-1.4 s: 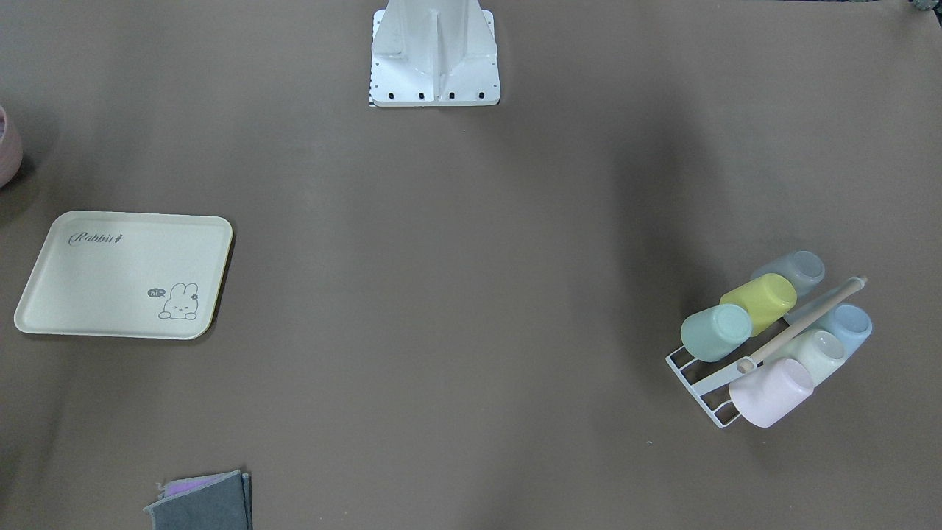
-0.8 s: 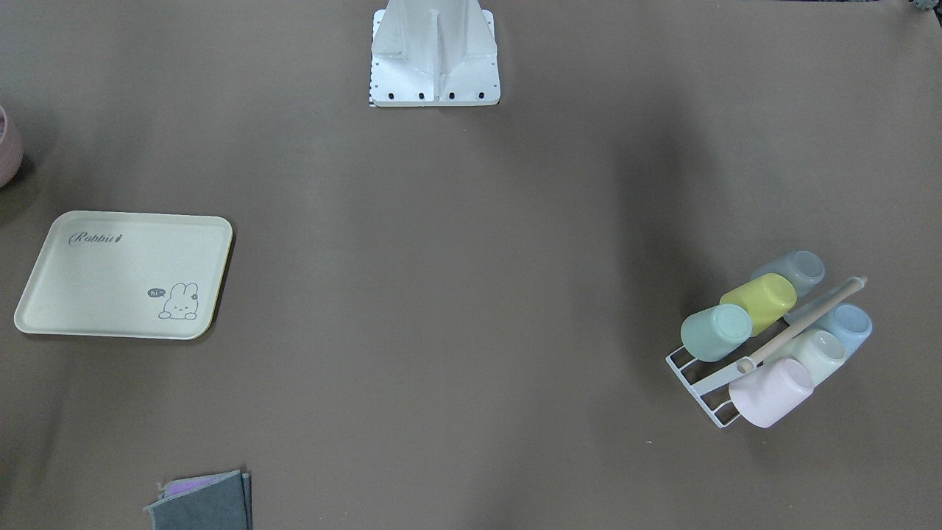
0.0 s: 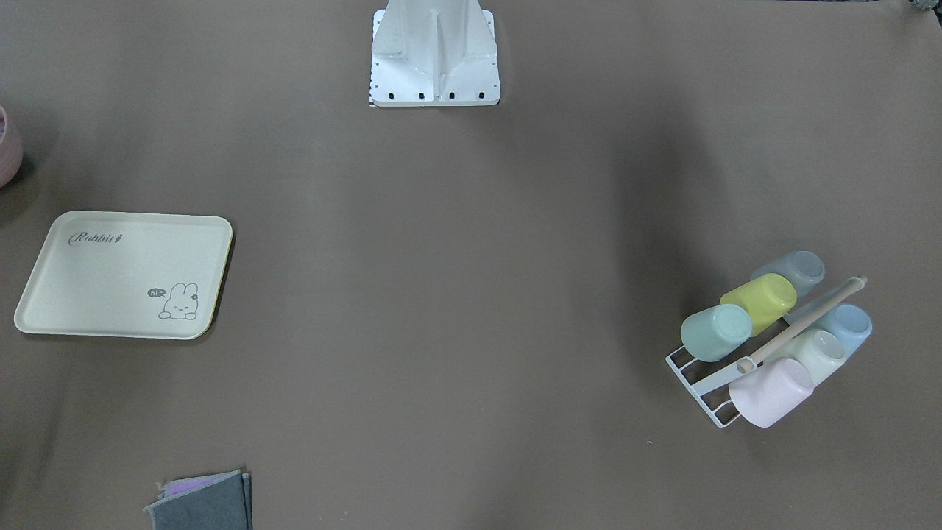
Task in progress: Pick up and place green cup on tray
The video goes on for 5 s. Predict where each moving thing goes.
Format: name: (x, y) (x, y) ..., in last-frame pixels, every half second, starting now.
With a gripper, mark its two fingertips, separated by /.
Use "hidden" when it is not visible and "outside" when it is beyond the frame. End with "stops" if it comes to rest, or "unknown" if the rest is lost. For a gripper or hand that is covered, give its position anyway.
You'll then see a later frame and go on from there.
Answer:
cream rabbit tray: (125, 275) (125, 275) (125, 275) (125, 275) (125, 275) (125, 275) (123, 275) (122, 275) (124, 277) (133, 280) (167, 279)
robot's left gripper: outside outside outside outside/(935, 166) outside/(915, 181) (898, 254)/(818, 220) (848, 273)/(774, 247) (817, 276)/(761, 259) (765, 284)/(750, 265) (729, 297)/(749, 271) (712, 305)/(752, 275)
robot's right gripper: outside outside (5, 253)/outside (48, 274)/outside (44, 259)/outside (47, 263)/(2, 260) (48, 271)/(13, 269) (42, 275)/(28, 274) (39, 276)/(37, 276) (44, 280)/(42, 280) (53, 289)/(51, 289)

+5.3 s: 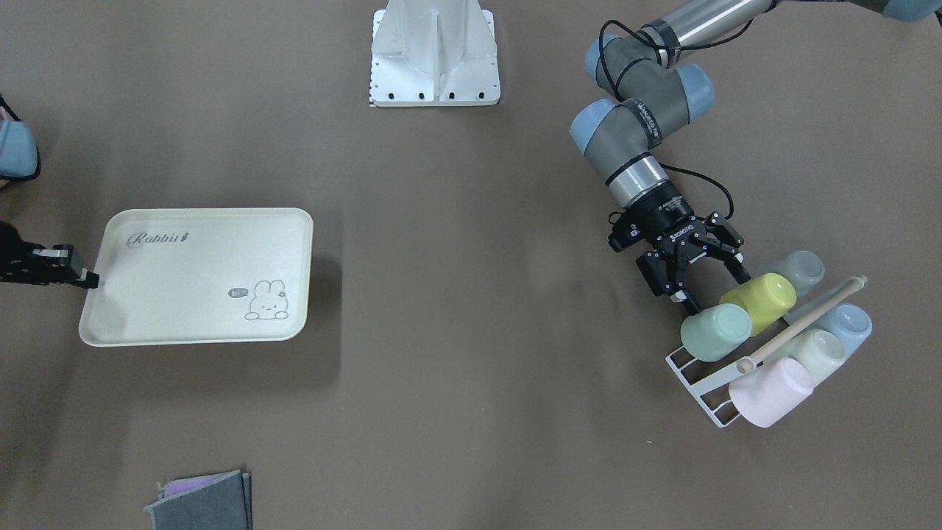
cream rabbit tray: (197, 277) (282, 259) (367, 241) (438, 225) (450, 215) stops
robot's left gripper: (700, 312)/(744, 283) (696, 317)/(742, 287) (693, 325)/(738, 295) (687, 333)/(732, 303) (689, 341)/(733, 312) (690, 346)/(734, 317) (694, 348)/(737, 319) (703, 350)/(735, 327) (704, 350)/(734, 328) (706, 351)/(738, 330) (706, 348)/(743, 330)
robot's right gripper: (98, 283)/(97, 283) (221, 269)/(219, 269) (307, 250)/(306, 250) (357, 229)/(355, 230) (367, 223)/(365, 223) (362, 223)/(359, 224) (318, 233)/(284, 237) (148, 234)/(98, 242) outside outside outside

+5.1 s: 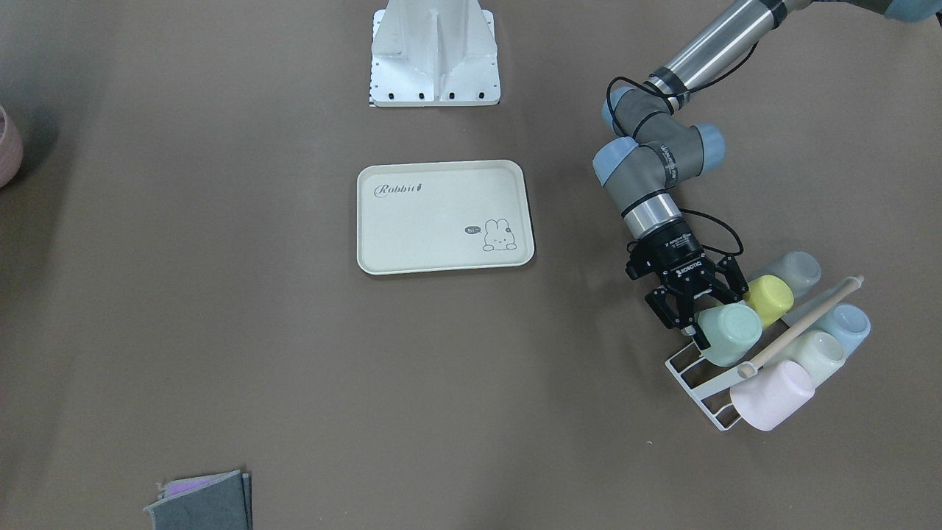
green cup: (729, 334) (737, 315) (741, 296) (733, 279) (689, 261) (623, 243) (557, 224) (502, 209) (448, 194) (428, 197) (418, 203)
robot's left gripper: (707, 347)/(744, 329) (715, 332)/(753, 315) (719, 308)/(761, 292) (712, 292)/(755, 279) (679, 266)/(718, 265) (629, 243)/(655, 255) (550, 227)/(559, 236) (482, 198)/(478, 190) (446, 203)/(436, 179) (424, 218)/(412, 190) (420, 219)/(409, 190)

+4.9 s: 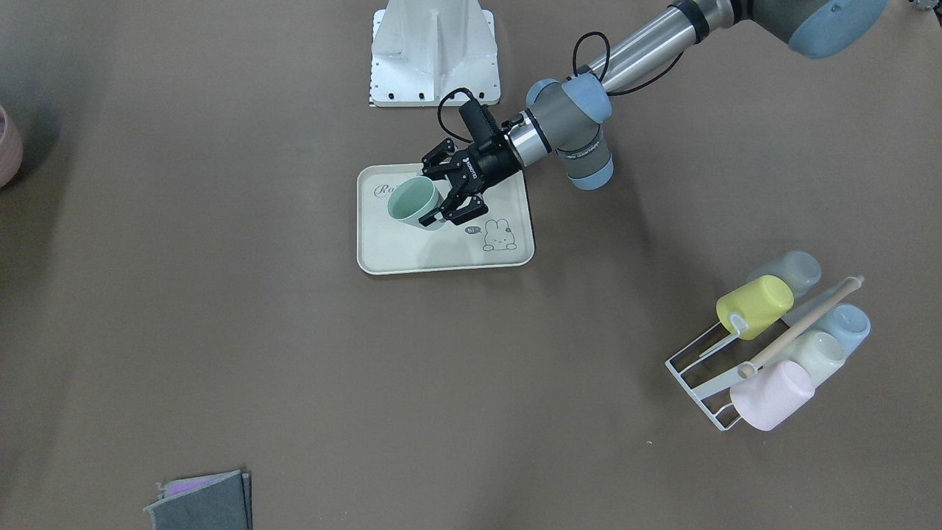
green cup: (417, 203) (427, 204) (438, 204) (448, 205) stops
robot's left gripper: (420, 220)/(408, 191) (427, 218)/(416, 189) (429, 217)/(418, 189) (446, 223)/(431, 184) (464, 220)/(446, 181) (442, 204)/(423, 163) (482, 250)/(452, 212) (578, 305)/(530, 273) (689, 326)/(622, 296) (865, 310)/(787, 281) outside/(883, 226)

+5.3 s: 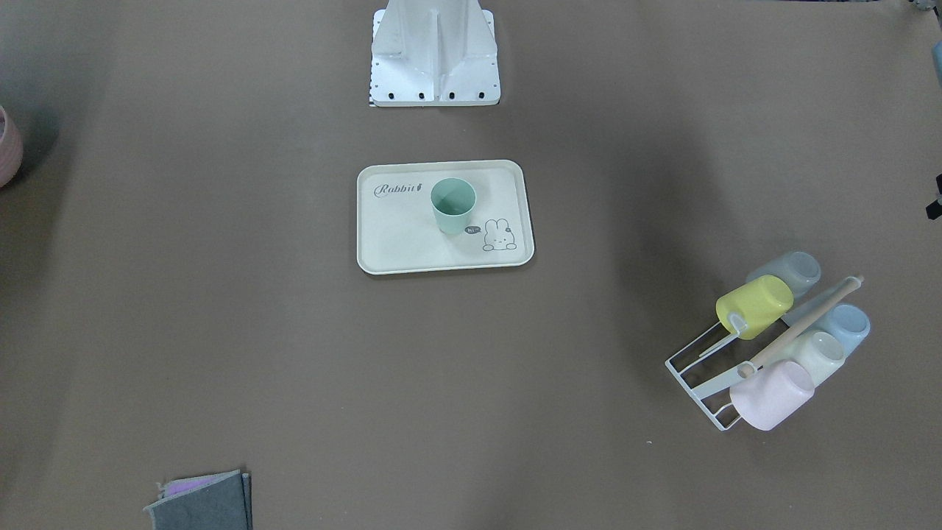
robot's left gripper: outside/(930, 216) outside outside outside stops

